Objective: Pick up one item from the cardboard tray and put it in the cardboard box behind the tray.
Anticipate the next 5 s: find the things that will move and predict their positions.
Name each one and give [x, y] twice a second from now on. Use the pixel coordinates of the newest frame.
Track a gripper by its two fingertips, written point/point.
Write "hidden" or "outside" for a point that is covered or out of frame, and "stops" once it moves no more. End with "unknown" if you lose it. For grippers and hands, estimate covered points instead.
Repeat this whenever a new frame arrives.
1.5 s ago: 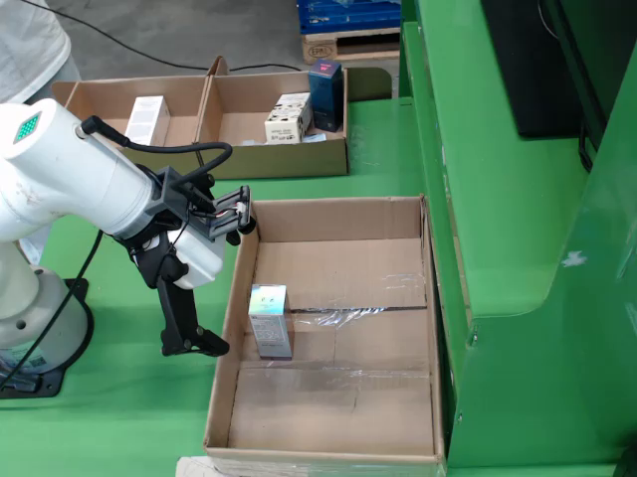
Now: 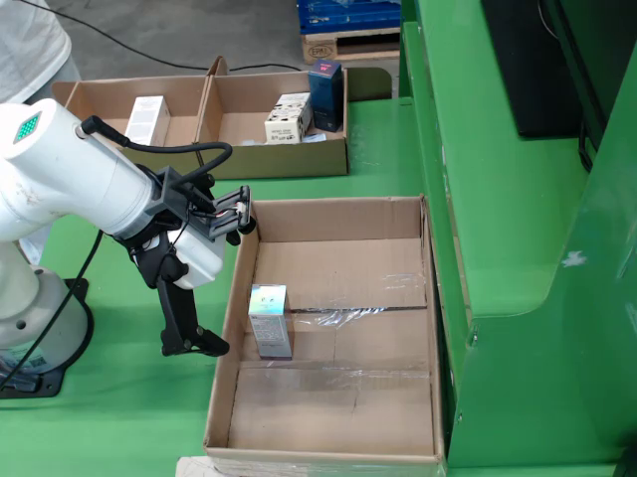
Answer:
robot's right gripper: [233, 258]/[221, 352] [233, 258]/[221, 352] [233, 258]/[221, 352] [233, 258]/[221, 352] [232, 255]/[220, 348] [233, 243]/[225, 333] [243, 231]/[237, 318] [253, 232]/[250, 317] [262, 243]/[258, 329] [265, 253]/[260, 340] [267, 256]/[263, 342]

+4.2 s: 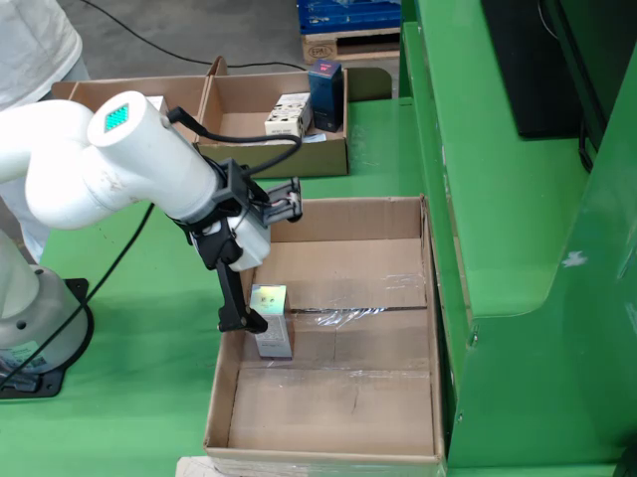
robot's right gripper: [263, 245]/[259, 331] [265, 254]/[260, 341] [268, 256]/[264, 342] [271, 257]/[268, 343] [272, 261]/[268, 346] [270, 264]/[266, 349] [268, 268]/[263, 354] [270, 274]/[264, 358] [270, 273]/[265, 358] [273, 283]/[268, 354] [275, 300]/[272, 344]

